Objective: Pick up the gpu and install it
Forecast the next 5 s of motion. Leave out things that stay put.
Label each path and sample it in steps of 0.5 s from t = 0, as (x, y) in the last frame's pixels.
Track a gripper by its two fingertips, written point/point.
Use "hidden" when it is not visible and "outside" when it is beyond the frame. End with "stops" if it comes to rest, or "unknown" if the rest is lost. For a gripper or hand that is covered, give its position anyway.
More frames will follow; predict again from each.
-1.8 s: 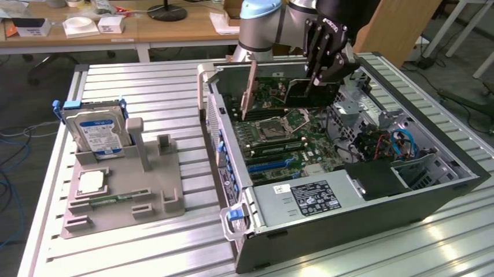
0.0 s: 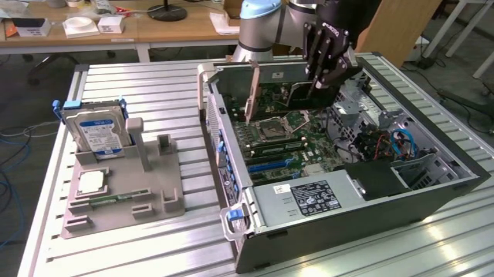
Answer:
graphics card with black cooler: (293, 96) (293, 98) (293, 99) (293, 101) (292, 102) (292, 104) (291, 105) (289, 110) (287, 115) stops
gripper: (307, 92)/(312, 99) (308, 93)/(312, 99) (307, 95)/(311, 101) (307, 96)/(311, 103) (306, 99)/(310, 105) (305, 100)/(309, 106) (305, 100)/(309, 106) (303, 107)/(307, 113) (302, 109)/(306, 115) (301, 111)/(305, 118) (301, 113)/(305, 119)

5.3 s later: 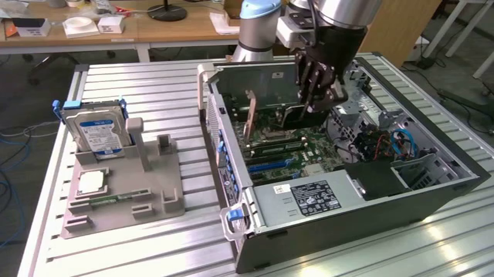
graphics card with black cooler: (285, 119) (283, 121) (282, 124) (280, 126) (279, 128) (278, 130) (277, 132) (277, 133) (276, 135) (276, 137) (275, 139)
gripper: (300, 114)/(304, 120) (300, 116)/(303, 122) (297, 118)/(301, 124) (296, 121)/(299, 127) (295, 123)/(298, 129) (293, 124)/(296, 130) (292, 126)/(295, 132) (291, 128)/(294, 134) (290, 130)/(294, 136) (289, 132)/(293, 138) (288, 134)/(292, 140)

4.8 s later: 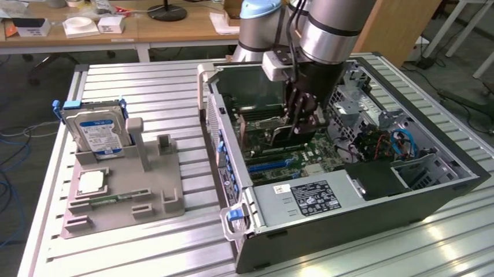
graphics card with black cooler: (276, 138) (275, 140) (274, 142) (273, 144) (272, 146) (271, 148) (270, 149) (269, 151) stops
gripper: (289, 133)/(292, 139) (288, 135)/(291, 141) (287, 137)/(290, 144) (286, 139)/(290, 145) (286, 141)/(289, 147) (285, 143)/(288, 149) (284, 145)/(287, 151) (283, 147)/(286, 153) stops

